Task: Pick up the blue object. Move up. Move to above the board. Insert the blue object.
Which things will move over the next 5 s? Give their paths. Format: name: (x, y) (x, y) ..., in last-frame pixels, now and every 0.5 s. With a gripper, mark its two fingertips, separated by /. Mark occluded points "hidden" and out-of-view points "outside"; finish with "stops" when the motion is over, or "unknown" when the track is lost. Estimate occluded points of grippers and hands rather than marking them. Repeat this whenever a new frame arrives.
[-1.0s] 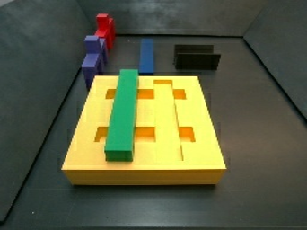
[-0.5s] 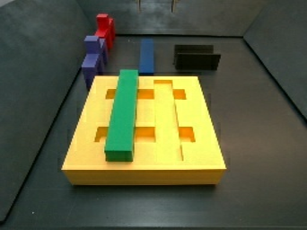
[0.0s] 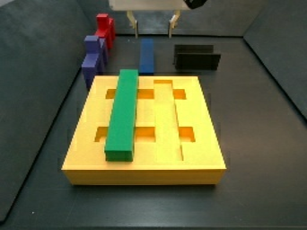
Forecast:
long blue rectangular block: (147, 57) (147, 57) (147, 57) (146, 57) (144, 56) (144, 56) (143, 52) (142, 43) hidden hidden hidden
robot gripper: (137, 38)/(170, 38) (133, 47)/(165, 47) (130, 56)/(160, 56) (130, 59)/(156, 59) (133, 59)/(153, 59) (136, 59)/(151, 59) (135, 55)/(151, 55) (134, 41)/(152, 41) outside outside outside

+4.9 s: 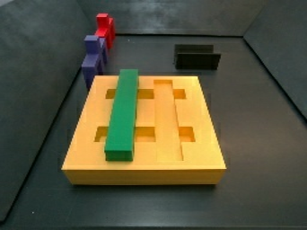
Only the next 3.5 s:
long blue rectangular block: hidden hidden (174, 3) (188, 52) (179, 89) (171, 107) (168, 112) (166, 113)
robot gripper: outside outside outside (172, 56)/(202, 55) (162, 85)/(191, 84) (156, 103)/(183, 102) (153, 108)/(180, 107) (152, 109)/(178, 109)

